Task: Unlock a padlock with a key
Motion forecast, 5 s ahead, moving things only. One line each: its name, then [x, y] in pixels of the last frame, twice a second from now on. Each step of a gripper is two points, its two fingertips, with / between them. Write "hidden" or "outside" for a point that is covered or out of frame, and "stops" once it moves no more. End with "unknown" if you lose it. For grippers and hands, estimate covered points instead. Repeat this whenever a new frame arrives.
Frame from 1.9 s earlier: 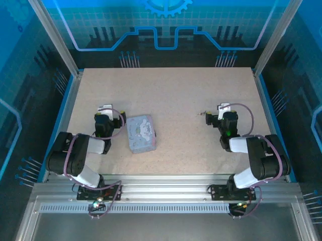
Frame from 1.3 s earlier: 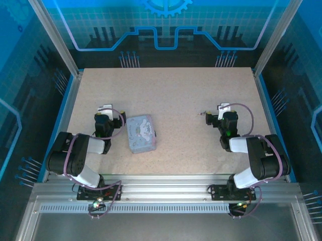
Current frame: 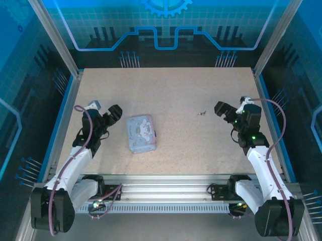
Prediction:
light blue cartoon tin box: [141, 134] [142, 134] [161, 130] [161, 130] [162, 129] [163, 129] [167, 130] [171, 126] [171, 118] stops
small dark padlock: [155, 134] [156, 134] [174, 135] [174, 134] [174, 134] [172, 138] [170, 143] [171, 140] [171, 132] stops
robot's left gripper: [102, 115]/[114, 106] [123, 131]/[134, 123] [145, 120]/[157, 114] [136, 132]/[148, 127] [146, 140]/[157, 134] [146, 136]/[157, 129] [148, 127]/[157, 122] [152, 120]/[160, 115] [152, 111]/[161, 106] [151, 111]/[161, 105] [145, 113]/[157, 106]
robot's right gripper: [221, 102]/[235, 111] [201, 123]/[214, 129] [192, 133]/[206, 138] [182, 119]/[196, 123] [168, 105]/[180, 107] [167, 113]/[176, 115] [178, 131]/[186, 132] [180, 129]/[188, 130] [179, 117]/[188, 119] stops

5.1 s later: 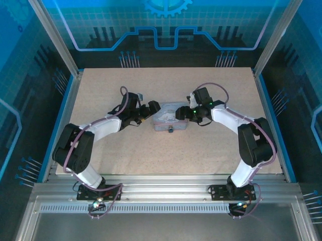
small metal keys on a ring: hidden hidden [202, 113] [202, 113] [202, 114] [201, 114] [203, 115] [198, 104] [192, 112] [185, 121] [180, 126]
robot's left gripper: [144, 113]/[157, 106] [138, 123]/[151, 116] [149, 134]/[162, 132] [150, 137]/[164, 136] [149, 138]/[163, 137] [149, 139]/[163, 138] [149, 138]/[163, 136] [149, 121]/[160, 117] [163, 111]/[170, 108] [173, 113]/[179, 111] [178, 114]/[180, 113]
robot's right gripper: [178, 115]/[188, 117] [182, 114]/[193, 117] [200, 108]/[207, 110] [203, 112]/[208, 114] [203, 112]/[207, 115] [203, 112]/[204, 113] [205, 113]/[205, 113] [201, 102]/[201, 102] [184, 117]/[185, 117] [181, 124]/[181, 123] [181, 124]/[181, 124]

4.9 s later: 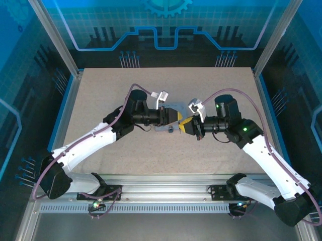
small metal keys on a ring: [180, 127] [179, 124] [179, 119] [176, 115] [175, 111] [174, 111] [174, 111] [174, 111] [174, 111] hidden hidden
robot's left gripper: [178, 114]/[181, 113] [179, 113]/[179, 113] [174, 106]/[174, 106] [172, 105]/[172, 105] [172, 101]/[172, 101] [172, 100]/[172, 100] [173, 100]/[173, 100] [173, 100]/[173, 100] [166, 102]/[171, 102] [155, 105]/[162, 103] [152, 106]/[161, 101]
robot's right gripper: [181, 124]/[181, 124] [181, 123]/[184, 121] [183, 120]/[188, 118] [180, 112]/[184, 112] [177, 110]/[179, 109] [177, 110]/[178, 110] [177, 110]/[178, 109] [177, 110]/[177, 110] [178, 113]/[178, 113] [180, 104]/[180, 104] [178, 103]/[178, 103]

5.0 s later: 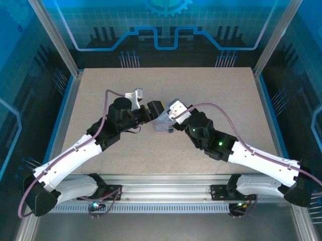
robot's left gripper: [153, 106]/[161, 102] [159, 101]/[166, 96] [162, 99]/[164, 98] [163, 98]/[163, 98] [161, 97]/[162, 97] [160, 97]/[160, 97] [165, 100]/[165, 100] [167, 100]/[167, 100] [167, 98]/[167, 98] [167, 99]/[167, 99] [167, 101]/[167, 101]
robot's right gripper: [178, 103]/[178, 103] [174, 104]/[174, 104] [173, 105]/[173, 105] [173, 105]/[174, 105] [178, 106]/[184, 103] [183, 104]/[190, 102] [174, 106]/[177, 106] stops

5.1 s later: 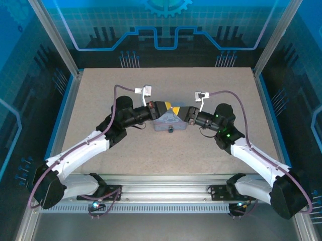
small metal keys on a ring: [172, 107] [172, 107] [172, 107] [179, 108] [195, 110] [199, 121] [187, 122] [184, 125] [183, 122] [181, 114] [179, 107]
robot's left gripper: [167, 100]/[168, 100] [168, 99]/[168, 99] [167, 99]/[167, 99] [159, 103]/[166, 102] [144, 120]/[157, 116] [140, 123]/[155, 119] [144, 119]/[157, 114] [142, 117]/[155, 112] [139, 129]/[152, 125] [152, 131]/[166, 130] [159, 128]/[173, 129]
robot's right gripper: [175, 107]/[176, 107] [175, 105]/[176, 105] [175, 105]/[175, 105] [181, 106]/[181, 106] [198, 108]/[199, 108] [203, 113]/[204, 113] [193, 115]/[193, 115] [187, 120]/[187, 119] [189, 107]/[189, 107] [184, 99]/[185, 99] [182, 99]/[182, 99]

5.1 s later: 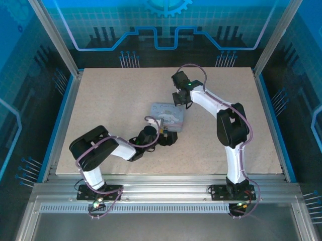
light blue cartoon tin box: [167, 117] [168, 117] [170, 116] [172, 117] [175, 117] [177, 117] [176, 117] [174, 116] [172, 117] stops
small dark padlock: [166, 131] [168, 131] [171, 130] [173, 130] [175, 130] [177, 130] [176, 130] [174, 129] [171, 129] stops
small metal keys on a ring: [179, 105] [178, 105] [177, 106] [178, 105] [180, 104] [183, 105] [191, 112] [191, 114] [188, 116] stops
robot's left gripper: [160, 127]/[174, 130] [163, 127]/[176, 130] [166, 126]/[179, 129] [171, 128]/[180, 130] [175, 127]/[183, 129] [174, 127]/[182, 129] [174, 127]/[183, 130] [175, 127]/[184, 128] [173, 129]/[177, 129] [171, 129]/[172, 129] [169, 131]/[170, 131]
robot's right gripper: [182, 99]/[182, 99] [181, 100]/[182, 100] [180, 100]/[180, 100] [180, 100]/[180, 100] [180, 100]/[180, 100] [191, 95]/[191, 95] [200, 109]/[200, 109] [196, 107]/[196, 107] [193, 110]/[193, 110] stops

